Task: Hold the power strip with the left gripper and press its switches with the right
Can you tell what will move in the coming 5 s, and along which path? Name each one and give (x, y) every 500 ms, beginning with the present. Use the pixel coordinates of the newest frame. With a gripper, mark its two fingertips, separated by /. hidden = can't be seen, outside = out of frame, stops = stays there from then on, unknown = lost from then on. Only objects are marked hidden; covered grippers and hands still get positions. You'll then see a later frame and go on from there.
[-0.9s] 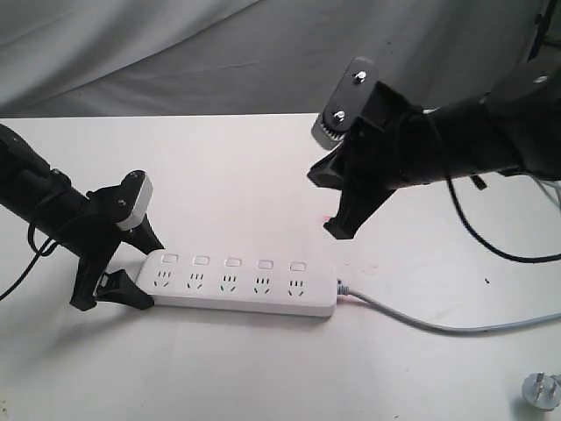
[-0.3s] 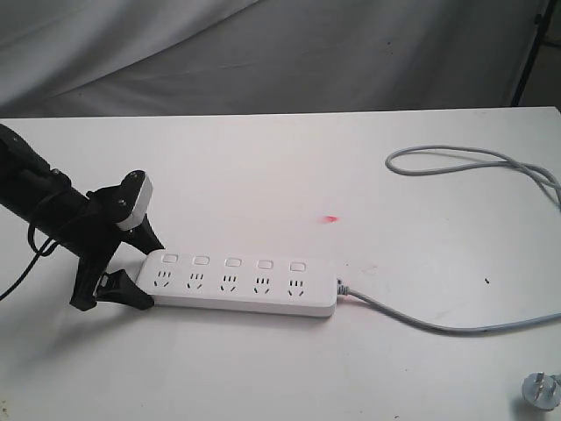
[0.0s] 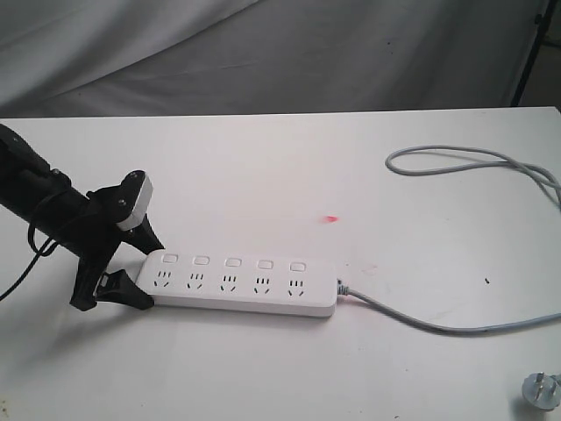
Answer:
left gripper: (153, 303)/(164, 249) (153, 303)/(164, 249) (153, 303)/(164, 249) (153, 303)/(164, 249) (153, 303)/(164, 249) (153, 303)/(164, 249) (153, 305)/(165, 249) (134, 301)/(149, 233) (0, 281)/(39, 204) outside outside

